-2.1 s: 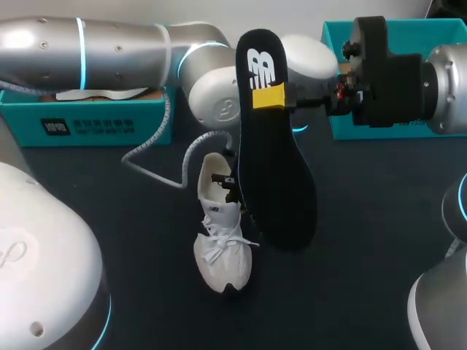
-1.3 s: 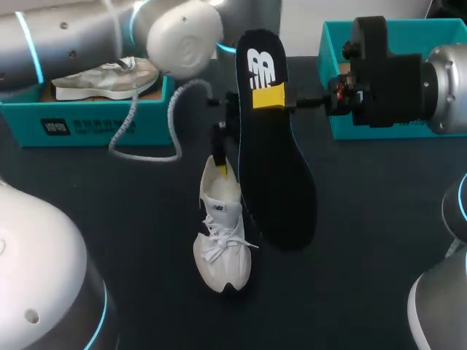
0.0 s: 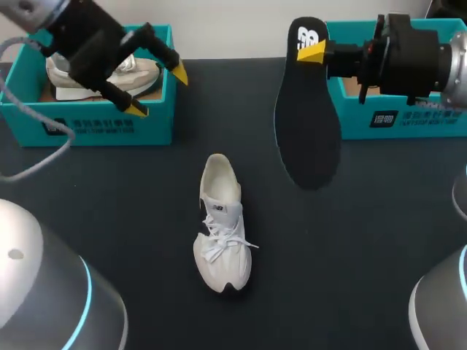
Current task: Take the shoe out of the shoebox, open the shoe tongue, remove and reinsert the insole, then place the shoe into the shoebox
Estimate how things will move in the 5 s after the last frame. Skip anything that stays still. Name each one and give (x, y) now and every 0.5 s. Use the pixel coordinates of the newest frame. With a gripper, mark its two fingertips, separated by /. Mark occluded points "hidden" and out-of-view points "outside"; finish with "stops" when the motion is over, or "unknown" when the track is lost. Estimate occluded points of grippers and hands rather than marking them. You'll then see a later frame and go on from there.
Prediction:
black and blue insole: (307, 109) (296, 109) (293, 106) (266, 109) (233, 111) (217, 114) (212, 113) (204, 109) (192, 105) (182, 102) (179, 98)
robot's left gripper: (184, 86)/(149, 116) (171, 87)/(148, 123) (172, 80)/(162, 120) (179, 86)/(181, 125) (204, 92)/(210, 129) (220, 102)/(222, 119) (217, 107)/(218, 111) (212, 105)/(212, 108) (198, 101)/(199, 104) (185, 98)/(186, 100) (186, 99)/(186, 102)
robot's right gripper: (297, 62)/(296, 63) (287, 61)/(287, 63) (283, 62)/(283, 63) (254, 68)/(254, 69) (220, 74)/(220, 75) (203, 74)/(203, 75) (204, 76)/(204, 77) (207, 69)/(208, 80) (228, 60)/(237, 97) (271, 65)/(275, 101) (281, 64)/(285, 101)

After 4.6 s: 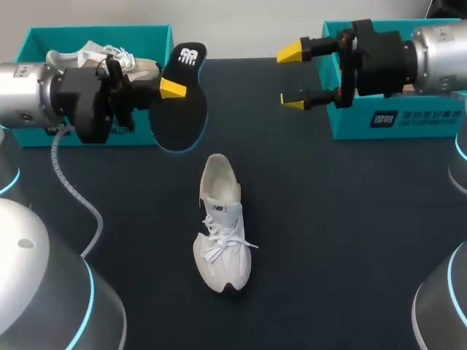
black and blue insole: (180, 101) (179, 97) (178, 92) (177, 87) (179, 85) (185, 91) (189, 109) (192, 117) (193, 121) (195, 124) (197, 126)
robot's left gripper: (185, 97)/(186, 100) (186, 100)/(186, 103) (181, 96)/(181, 100) (182, 94)/(182, 97) (183, 92)/(183, 94) (189, 93)/(189, 93) (193, 100)/(193, 99) (197, 100)/(196, 98) (199, 105)/(198, 103) (200, 107)/(199, 105) (202, 108)/(202, 105)
robot's right gripper: (277, 65)/(281, 101) (281, 65)/(285, 101) (281, 65)/(285, 101) (281, 65)/(285, 101) (281, 65)/(285, 101) (281, 65)/(285, 101) (281, 65)/(285, 101) (273, 69)/(282, 102) (245, 64)/(272, 96) (210, 52)/(250, 84) (193, 50)/(245, 75)

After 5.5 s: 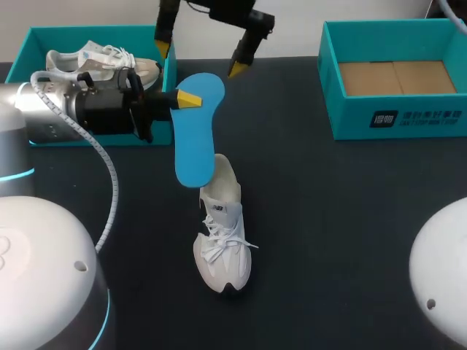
robot's right gripper: (167, 61)/(224, 76) (163, 70)/(221, 69) (163, 74)/(219, 62) (156, 70)/(213, 62) (193, 80)/(250, 80) (221, 86)/(274, 95) (230, 94)/(274, 112) (236, 95)/(267, 120) (246, 94)/(260, 124) (258, 95)/(258, 128) (260, 95)/(261, 127)

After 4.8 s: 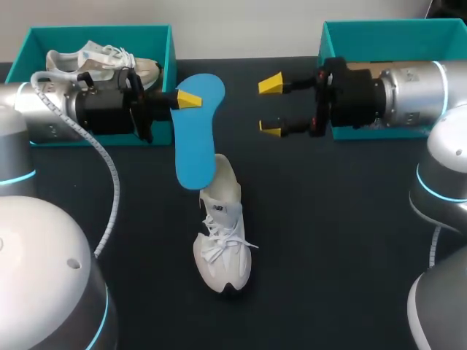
black and blue insole: (196, 130) (193, 107) (190, 85) (189, 75) (189, 69) (191, 75) (195, 86) (199, 95) (205, 99) (221, 101) (236, 103)
robot's left gripper: (201, 109)/(201, 106) (196, 107)/(196, 104) (193, 79)/(192, 78) (195, 78)/(195, 79) (195, 80)/(195, 82) (197, 87)/(197, 90) (200, 90)/(200, 93) (203, 96)/(203, 98) (207, 100)/(207, 103) (227, 103)/(227, 104) (239, 103)/(239, 105)
robot's right gripper: (258, 95)/(259, 128) (260, 95)/(260, 127) (260, 95)/(260, 127) (259, 94)/(260, 127) (259, 94)/(260, 127) (259, 94)/(260, 127) (259, 94)/(260, 127) (259, 94)/(260, 127) (247, 100)/(248, 132) (228, 113)/(229, 129) (224, 116)/(225, 128)

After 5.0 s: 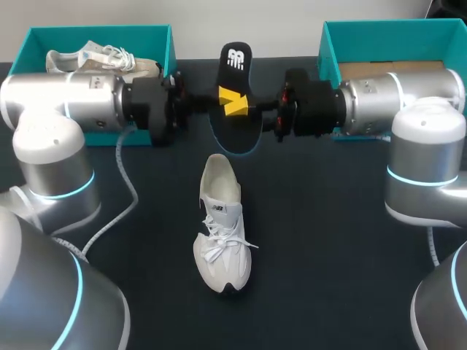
black and blue insole: (236, 103) (236, 105) (237, 107) (246, 91) (247, 82) (245, 81) (246, 83) (233, 91) (217, 100) (210, 105) (208, 112)
robot's left gripper: (239, 103)/(239, 105) (240, 105)/(240, 107) (232, 96)/(234, 112) (199, 85)/(199, 131) (183, 122)/(178, 165) (184, 125)/(174, 165) (184, 129)/(173, 169) (181, 154)/(171, 190) (187, 167)/(179, 201) (191, 167)/(181, 202) (195, 162)/(185, 195)
robot's right gripper: (224, 116)/(225, 128) (226, 121)/(226, 123) (227, 122)/(227, 123) (238, 117)/(238, 117) (237, 116)/(237, 116) (236, 117)/(236, 116) (237, 118)/(237, 118) (230, 124)/(229, 124) (213, 136)/(213, 136) (205, 140)/(204, 139) (200, 146)/(200, 145)

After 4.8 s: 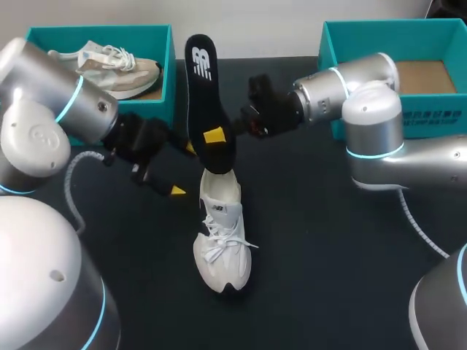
black and blue insole: (209, 106) (208, 121) (209, 125) (211, 127) (213, 134) (213, 144) (213, 155) (215, 156) (218, 155) (219, 160) (219, 167)
robot's right gripper: (205, 142)/(204, 141) (198, 155)/(197, 154) (205, 159)/(205, 158) (205, 157)/(205, 156) (208, 165)/(209, 164) (208, 175)/(208, 174) (209, 190)/(209, 190) (209, 191)/(210, 189) (213, 181)/(214, 178) (216, 187)/(216, 187) (217, 199)/(217, 199)

